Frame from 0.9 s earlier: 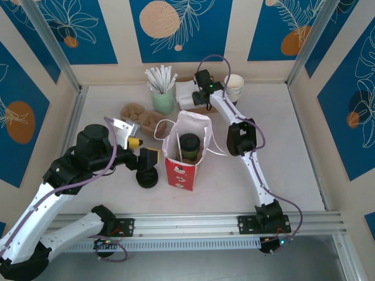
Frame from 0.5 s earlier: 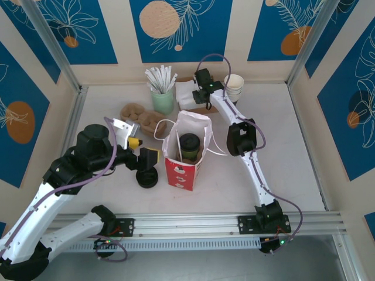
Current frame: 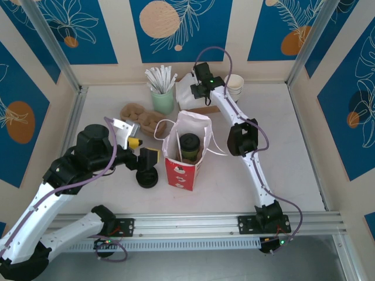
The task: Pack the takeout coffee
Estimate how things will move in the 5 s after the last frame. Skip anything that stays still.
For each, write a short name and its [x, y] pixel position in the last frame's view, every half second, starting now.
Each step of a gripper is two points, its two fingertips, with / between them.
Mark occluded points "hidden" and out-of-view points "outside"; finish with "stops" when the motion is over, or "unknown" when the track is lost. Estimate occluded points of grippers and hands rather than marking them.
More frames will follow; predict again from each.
white paper napkin: [193, 91] [190, 73] [190, 53] [182, 70] [186, 106] [186, 131] [187, 137] [189, 140] [186, 142] stops
robot's left gripper: [143, 142]/[159, 152] [143, 142]/[159, 152] [136, 139]/[155, 147] [133, 140]/[154, 146] [134, 139]/[155, 145] [133, 138]/[154, 144] [130, 138]/[152, 144] stops
robot's right gripper: [197, 91]/[200, 90] [198, 72]/[199, 72] [202, 52]/[203, 52] [197, 67]/[198, 68] [199, 102]/[199, 102] [196, 129]/[196, 129] [198, 139]/[198, 139] [201, 140]/[201, 141] [198, 140]/[198, 141] [188, 136]/[197, 138] [187, 127]/[196, 129]

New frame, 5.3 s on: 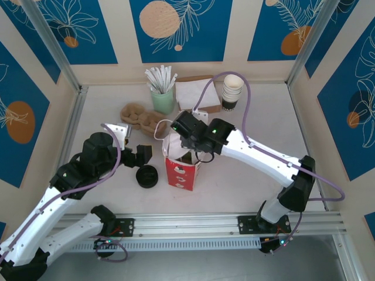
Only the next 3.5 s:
robot's left gripper: [129, 141]/[150, 146] [128, 142]/[149, 147] [127, 142]/[149, 147] [119, 136]/[143, 137] [107, 136]/[130, 136] [99, 142]/[121, 139] [107, 136]/[127, 135] [107, 135]/[128, 135]
robot's right gripper: [189, 137]/[194, 138] [183, 135]/[193, 136] [193, 120]/[205, 122] [225, 117]/[245, 120] [244, 136]/[265, 140] [244, 134]/[265, 137] [239, 131]/[258, 132] [238, 131]/[257, 131]

